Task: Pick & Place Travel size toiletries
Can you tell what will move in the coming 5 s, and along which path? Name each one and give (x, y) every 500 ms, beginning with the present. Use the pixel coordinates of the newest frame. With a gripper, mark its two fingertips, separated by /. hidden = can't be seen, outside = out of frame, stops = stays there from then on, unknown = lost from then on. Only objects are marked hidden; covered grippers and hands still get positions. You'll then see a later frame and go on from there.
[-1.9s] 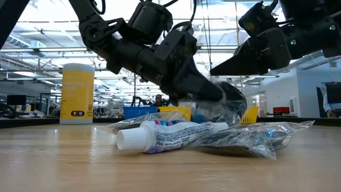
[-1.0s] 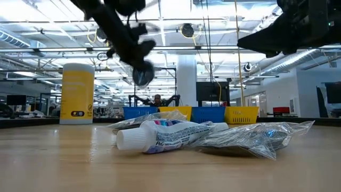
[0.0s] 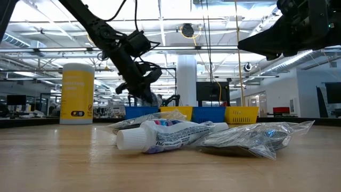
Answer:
round black item in clear bag: (149, 105) (143, 111) hidden hidden hidden hidden hidden hidden hidden hidden hidden
round black item in clear bag: (147, 123) (147, 123) (147, 123) (147, 123) (147, 123) (147, 123) (146, 124) (140, 125) (118, 129) (103, 131) (99, 131)
dark toiletry tube: hidden hidden hidden hidden hidden hidden hidden hidden hidden (180, 107) (185, 99)
robot's left gripper: (150, 103)/(152, 102) (145, 110)/(152, 108) (138, 92)/(150, 90) (150, 72)/(159, 71) (159, 76)/(162, 74) (164, 115)/(150, 126) (175, 103)/(165, 108) (158, 122)/(169, 122) (159, 133)/(162, 136) (187, 114)/(188, 116) (202, 95)/(204, 97)
robot's right gripper: (238, 44)/(238, 45) (238, 45)/(237, 46) (238, 45)/(238, 46) (238, 46)/(238, 47) (237, 47)/(237, 48) (233, 51)/(233, 52) (234, 55)/(234, 56) (234, 56)/(234, 57) (234, 56)/(234, 57) (234, 79)/(233, 81) (214, 86)/(211, 88)

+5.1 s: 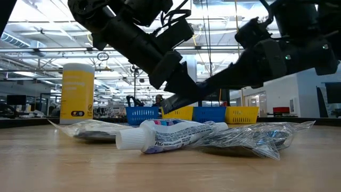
round black item in clear bag: (249, 140) (249, 140) (249, 140) (249, 140) (249, 140) (249, 140) (249, 140) (249, 140) (249, 140) (249, 140) (242, 133)
dark toiletry tube: (186, 97) (188, 96) (203, 92) (218, 82) (217, 81) (215, 103) hidden hidden hidden hidden hidden
white toothpaste tube: (169, 136) (169, 136) (169, 136) (169, 136) (169, 136) (169, 136) (169, 136) (169, 136) (169, 136) (169, 136) (162, 136)
robot's left gripper: (203, 93)/(205, 96) (205, 90)/(207, 92) (197, 94)/(199, 100) (152, 75)/(160, 86) (154, 93)/(163, 102) (155, 93)/(163, 102) (155, 94)/(163, 102) (155, 94)/(163, 102) (151, 96)/(157, 106) (160, 96)/(161, 101) (158, 101)/(159, 104)
robot's right gripper: (210, 85)/(208, 87) (207, 86)/(206, 89) (215, 92)/(214, 93) (231, 60)/(235, 60) (216, 75)/(221, 73) (214, 97)/(219, 95) (212, 101)/(218, 99) (201, 93)/(209, 90) (195, 76)/(197, 77) (225, 98)/(218, 102) (216, 133)/(202, 135)

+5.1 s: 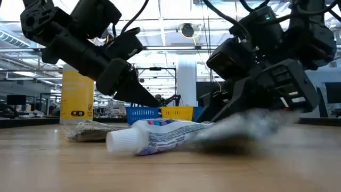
round black item in clear bag: (240, 131) (239, 125) (207, 96) (206, 103) (213, 119) (217, 129) stops
white toothpaste tube: (160, 137) (156, 137) stops
robot's left gripper: (157, 102)/(159, 104) (156, 104)/(158, 106) (156, 104)/(158, 106) (156, 104)/(158, 107) (156, 105)/(158, 107) (156, 105)/(158, 107) (156, 105)/(158, 107) (157, 103)/(160, 105) (156, 105)/(158, 107) (155, 106)/(158, 108) (154, 108)/(156, 110)
robot's right gripper: (214, 137)/(199, 138) (210, 136)/(205, 136) (204, 77)/(204, 77) (203, 87)/(203, 89) (202, 119)/(202, 120) (200, 125)/(200, 123) (192, 125)/(192, 124) (178, 88)/(180, 88) (176, 104)/(178, 105) (171, 101)/(178, 102) (167, 74)/(173, 77)

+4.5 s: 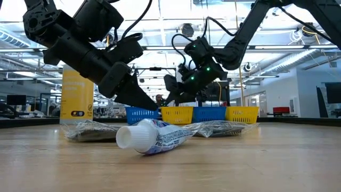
round black item in clear bag: (98, 131) (98, 131) (98, 131) (98, 131) (98, 131) (100, 129) (102, 126) (142, 81) (143, 91) (141, 109) hidden
robot's left gripper: (155, 106)/(158, 108) (154, 108)/(156, 110) (140, 48)/(143, 50) (131, 38)/(131, 38) (119, 93)/(110, 87) (122, 139)/(114, 137) (122, 134)/(122, 134) (149, 71)/(149, 71) (138, 82)/(138, 82) (142, 98)/(143, 98) (147, 102)/(147, 102)
robot's right gripper: (171, 101)/(178, 102) (167, 74)/(173, 77) (217, 76)/(216, 80) (232, 83)/(231, 85) (232, 84)/(231, 85) (232, 85)/(232, 87) (233, 86)/(232, 88) stops

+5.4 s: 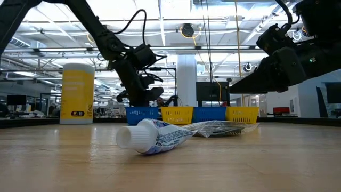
white toothpaste tube: (155, 137) (155, 137) (155, 137) (155, 137) (157, 137) (160, 137) (156, 113) (165, 87) (182, 83) (185, 93) (184, 99)
robot's left gripper: (150, 114)/(150, 114) (153, 82)/(154, 82) (161, 85)/(162, 85) (169, 98)/(169, 98) (149, 115)/(149, 116) (134, 125)/(134, 125) (133, 125)/(133, 126) (110, 120)/(111, 121) (116, 118)/(117, 119) (120, 117)/(120, 117) (120, 117)/(121, 118)
robot's right gripper: (232, 90)/(232, 91) (232, 91)/(232, 91) (233, 92)/(233, 93) (239, 87)/(232, 91) (217, 80)/(195, 93) (193, 141)/(162, 139) (178, 141)/(167, 140) (174, 80)/(174, 79) (194, 87)/(195, 87) (194, 94)/(194, 93) (192, 102)/(193, 102)

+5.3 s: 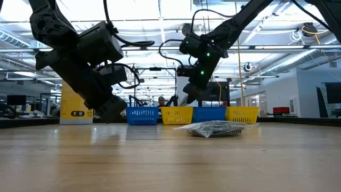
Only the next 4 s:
robot's left gripper: (120, 117)/(121, 118) (120, 117)/(121, 118) (121, 117)/(121, 118) (121, 117)/(122, 118) (121, 117)/(122, 118) (121, 117)/(121, 118) (120, 119)/(121, 120) (133, 116)/(134, 117) (167, 106)/(167, 105)
robot's right gripper: (191, 101)/(191, 100) (184, 100)/(187, 96) (185, 99)/(188, 97) (190, 100)/(190, 100) (190, 103)/(190, 103) (185, 96)/(185, 96) (177, 90)/(177, 90) (218, 95)/(217, 95) (270, 119)/(249, 109)

